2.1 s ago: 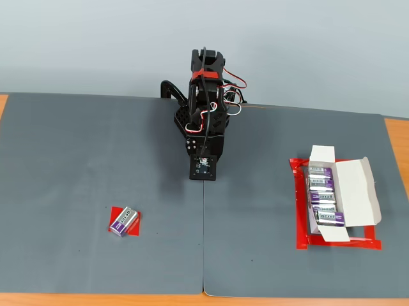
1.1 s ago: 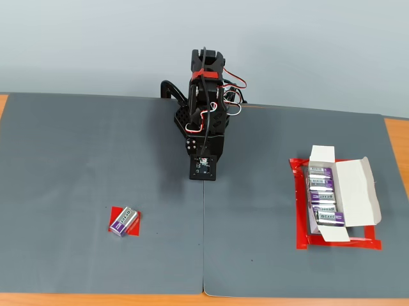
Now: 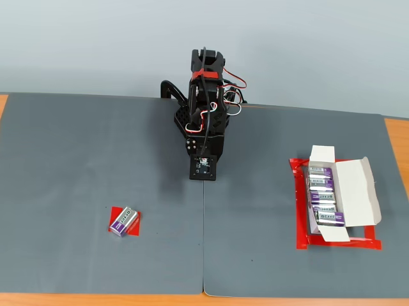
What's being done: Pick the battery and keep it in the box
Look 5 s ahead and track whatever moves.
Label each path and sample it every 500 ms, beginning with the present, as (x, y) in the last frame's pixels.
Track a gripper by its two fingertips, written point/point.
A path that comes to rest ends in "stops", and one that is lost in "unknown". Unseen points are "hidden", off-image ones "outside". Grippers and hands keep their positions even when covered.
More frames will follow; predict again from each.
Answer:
gripper: (202, 181)/(202, 181) (202, 183)/(202, 183) (192, 188)/(191, 188) (137, 199)/(137, 199) (120, 211)/(120, 211) (122, 220)/(121, 219) (130, 225)/(116, 218) (132, 225)/(118, 218) (135, 226)/(121, 219) (132, 228)/(118, 221) (130, 227)/(117, 220)

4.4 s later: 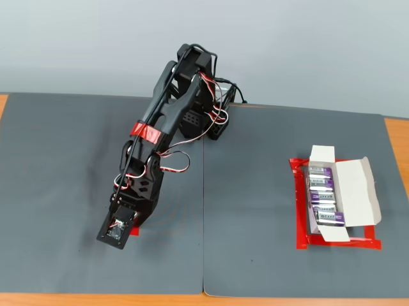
purple and silver 9V battery: hidden hidden hidden hidden hidden (195, 222) (242, 218) (300, 200) (341, 185) (340, 187) (341, 183)
gripper: (133, 228)/(119, 221) (130, 227)/(117, 220) (130, 227)/(122, 223) (129, 227)/(121, 223) (134, 226)/(125, 222) (177, 226)/(167, 225) (245, 225)/(235, 227) (307, 200)/(301, 204) (342, 184)/(338, 190) (342, 185)/(339, 191) (342, 181)/(340, 187)

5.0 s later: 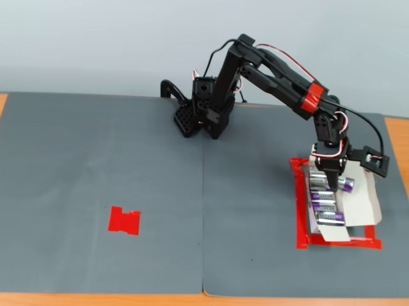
purple and silver 9V battery: (341, 183) (338, 184) (335, 186) (323, 190) stops
gripper: (342, 181)/(340, 187) (339, 183)/(336, 190) (336, 183)/(334, 190) (337, 184)/(332, 196) (349, 181)/(349, 181) (274, 186)/(274, 187) (202, 184)/(201, 184) (199, 193)/(199, 193) (206, 191)/(205, 191) (203, 180)/(203, 180) (203, 180)/(203, 180)

